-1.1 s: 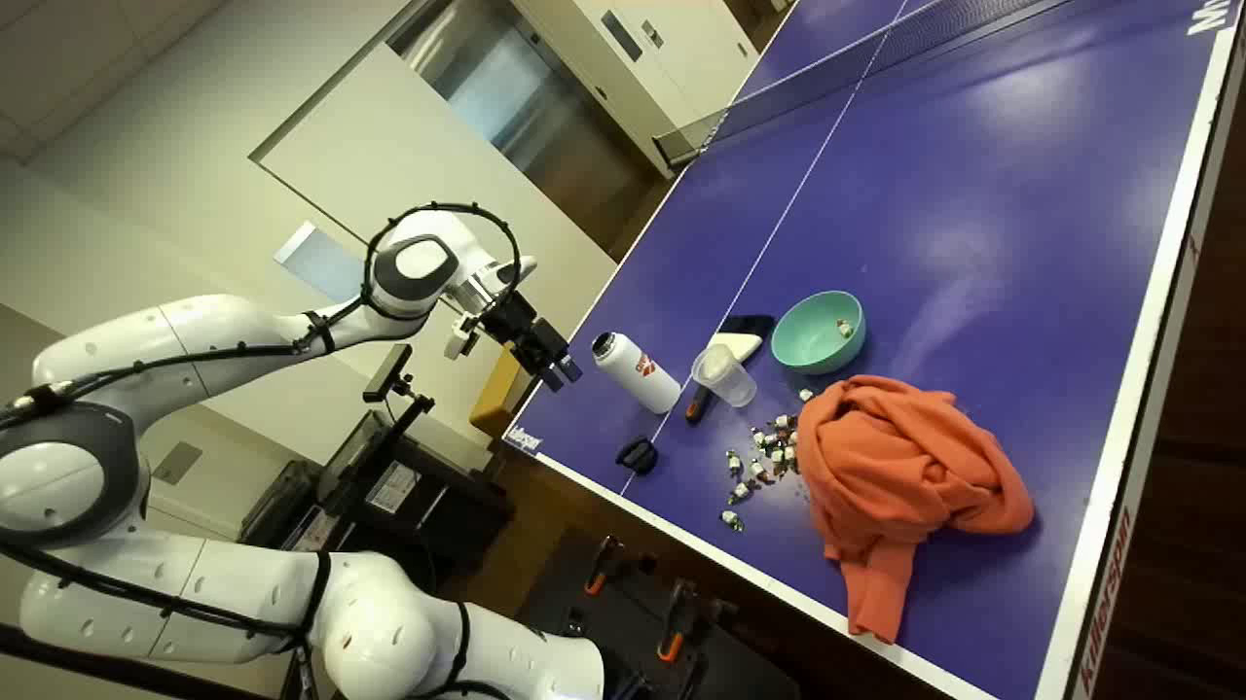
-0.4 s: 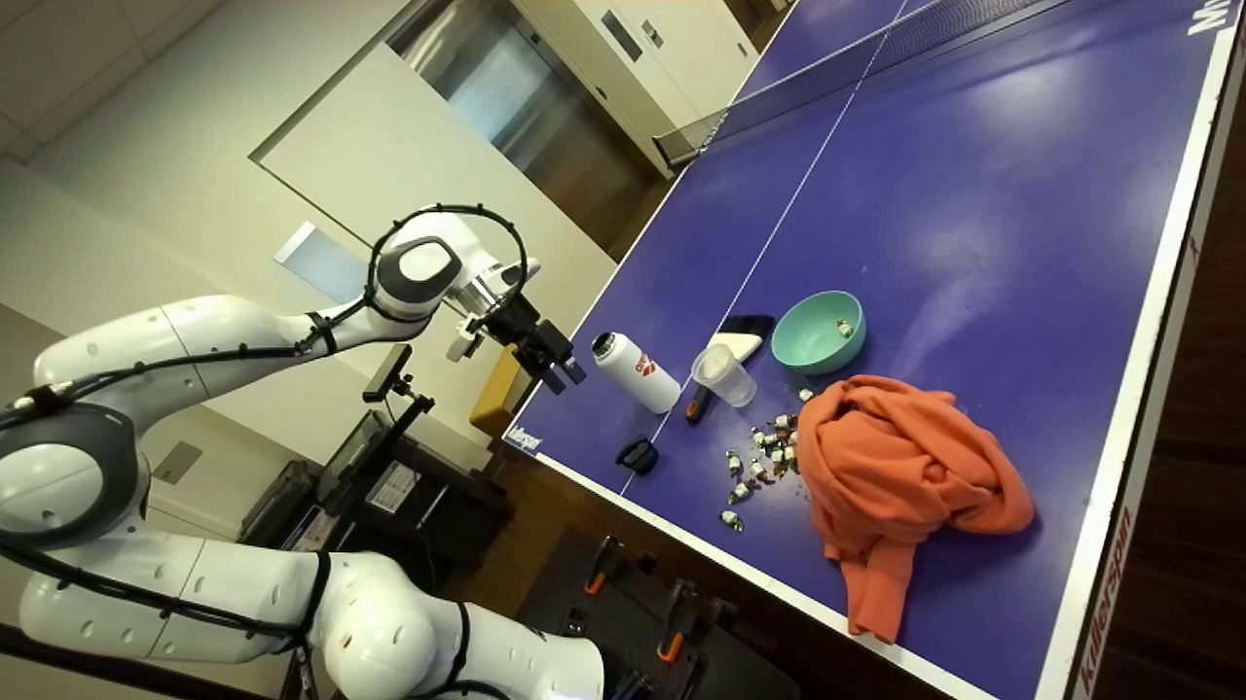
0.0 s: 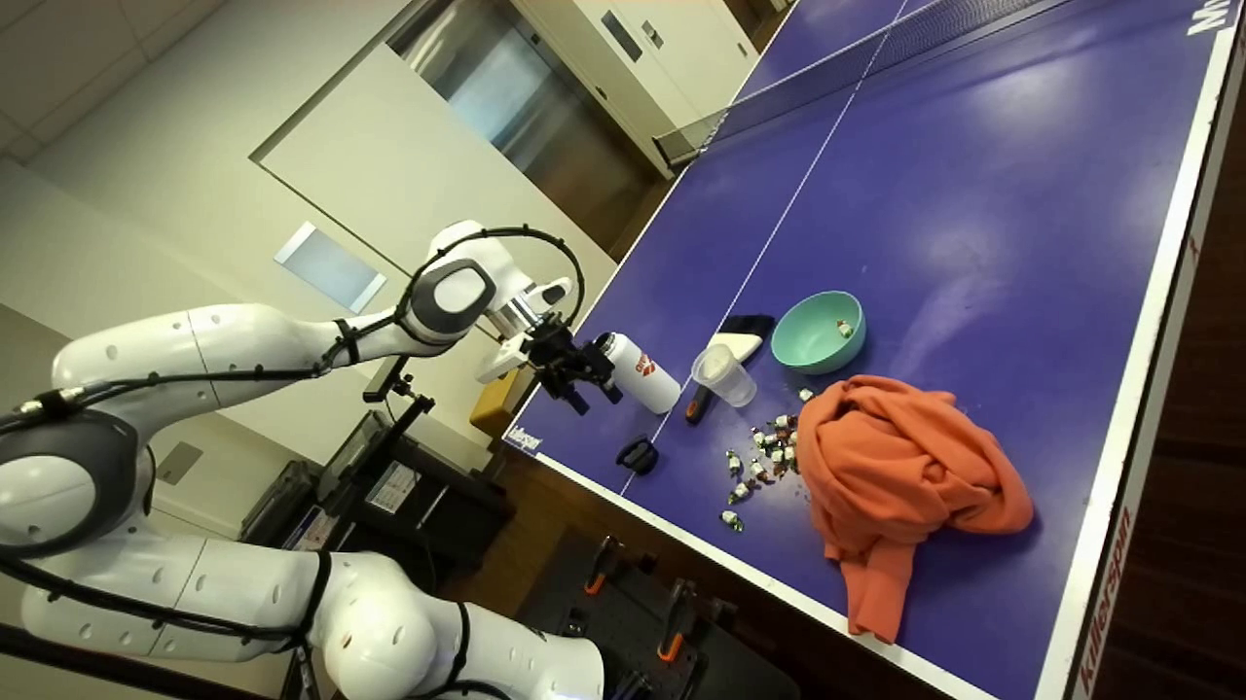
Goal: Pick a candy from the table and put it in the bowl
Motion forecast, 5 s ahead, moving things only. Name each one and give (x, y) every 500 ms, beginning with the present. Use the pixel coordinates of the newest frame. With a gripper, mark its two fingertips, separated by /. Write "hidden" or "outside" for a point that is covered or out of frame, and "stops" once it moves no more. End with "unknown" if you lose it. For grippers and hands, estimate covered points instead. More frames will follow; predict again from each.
gripper: (619, 399)/(588, 410) (646, 434)/(607, 441) (654, 426)/(615, 435) (681, 426)/(641, 439) (710, 443)/(669, 455) (730, 463)/(691, 472) (730, 460)/(691, 470) (733, 454)/(698, 465) (745, 453)/(711, 464) (744, 455)/(725, 461) (736, 455)/(735, 455)

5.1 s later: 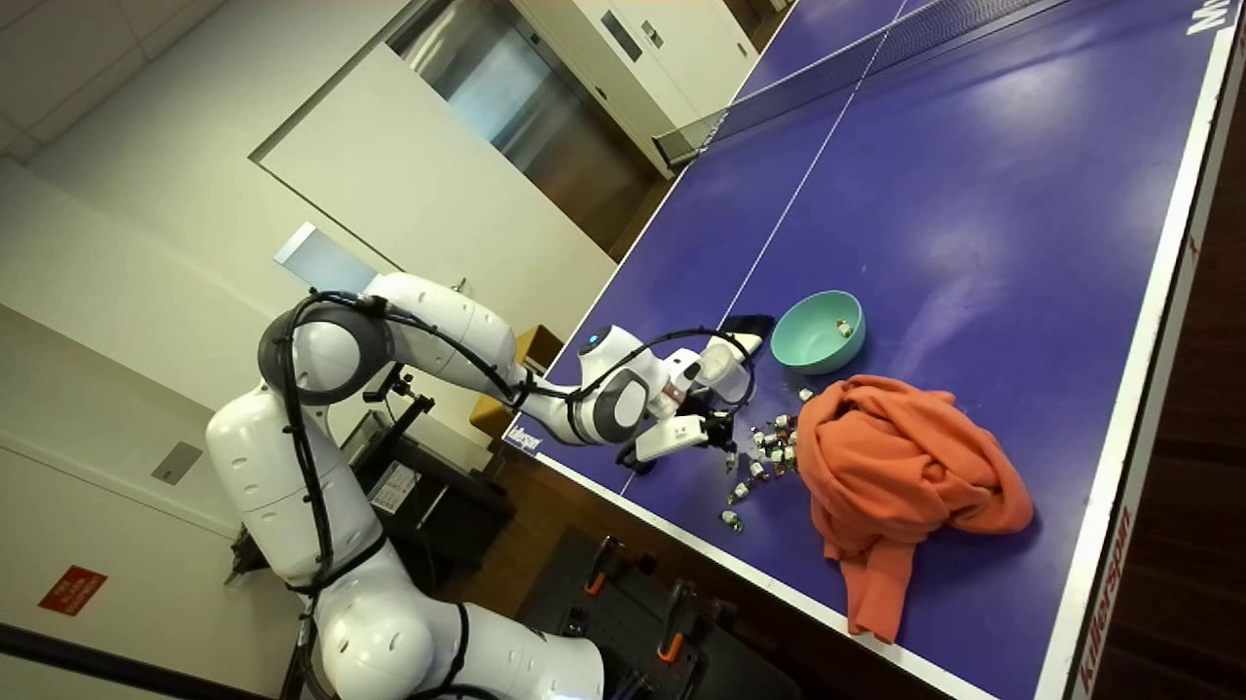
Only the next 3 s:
small wrapped candy: (730, 457) (725, 387) (728, 354) (731, 341) (740, 317) (770, 306) (826, 327)
gripper: (734, 447)/(733, 447) (727, 372)/(727, 372) (729, 341)/(728, 342) (730, 337)/(730, 338) (737, 301)/(737, 302) (769, 294)/(769, 295) (798, 285)/(790, 292)

